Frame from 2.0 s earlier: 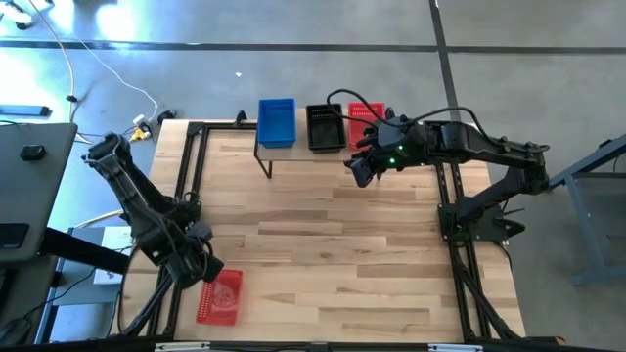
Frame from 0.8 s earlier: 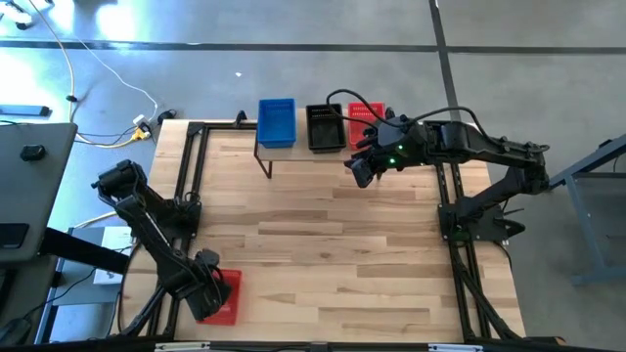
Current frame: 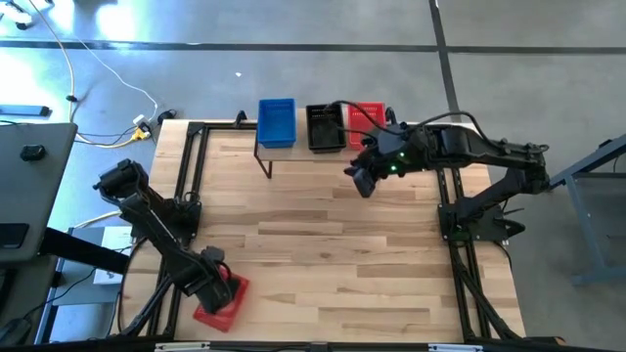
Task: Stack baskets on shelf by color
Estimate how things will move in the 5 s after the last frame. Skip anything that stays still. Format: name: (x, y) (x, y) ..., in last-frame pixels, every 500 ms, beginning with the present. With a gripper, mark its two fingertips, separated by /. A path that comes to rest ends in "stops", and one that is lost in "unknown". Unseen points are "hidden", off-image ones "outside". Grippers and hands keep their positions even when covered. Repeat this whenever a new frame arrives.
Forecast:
red plastic basket: (222, 301) (241, 287) (271, 261) (289, 227) (301, 207) (306, 206) (312, 205) (317, 205) (323, 207) (329, 204) (337, 206)
robot's left gripper: (211, 283)/(211, 283) (228, 271)/(229, 271) (257, 247)/(257, 248) (273, 216)/(273, 216) (286, 197)/(287, 197) (292, 197)/(292, 197) (296, 198)/(296, 198) (299, 197)/(300, 197) (297, 196)/(303, 197) (297, 184)/(302, 186) (296, 174)/(300, 178)
robot's right gripper: (345, 171)/(350, 164) (346, 189)/(348, 180) (347, 199)/(348, 184) (339, 219)/(336, 204) (324, 242)/(318, 228) (317, 240)/(313, 227) (319, 231)/(317, 219) (320, 229)/(319, 228) (328, 229)/(328, 229) (331, 228)/(331, 228) (335, 229)/(335, 229)

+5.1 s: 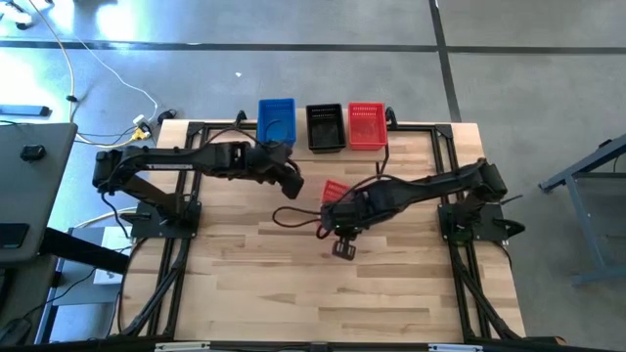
red plastic basket: (338, 206) (350, 170) (361, 133) (369, 114) (369, 112) (369, 116) (368, 120) stops
robot's left gripper: (295, 173)/(299, 177) (285, 163)/(289, 168) (277, 152)/(280, 157) (276, 137)/(279, 142) (274, 128)/(278, 132) (274, 127)/(278, 131) (274, 127)/(278, 131) (274, 128)/(278, 132) (273, 138)/(275, 144) (260, 171)/(260, 177) (249, 190)/(248, 196)
robot's right gripper: (336, 230)/(336, 230) (342, 209)/(342, 209) (359, 165)/(359, 165) (376, 139)/(376, 139) (373, 136)/(373, 136) (373, 140)/(373, 140) (374, 138)/(374, 136) (373, 143)/(374, 134) (358, 133)/(361, 124) (323, 133)/(327, 125) (314, 135)/(318, 126)

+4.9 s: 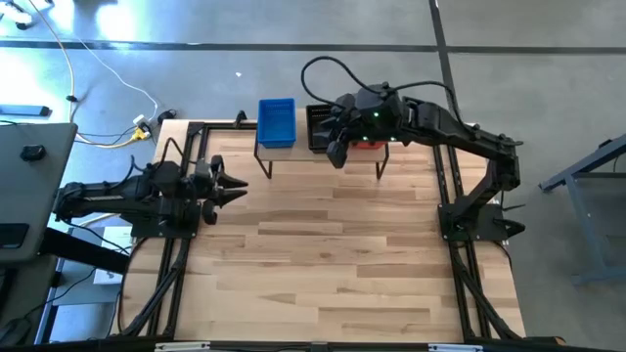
robot's right gripper: (314, 136)/(318, 127) (341, 108)/(345, 99) (401, 112)/(405, 102) (411, 144)/(414, 136) (406, 167)/(408, 159) (395, 185)/(396, 178) (393, 191)/(394, 184) stops

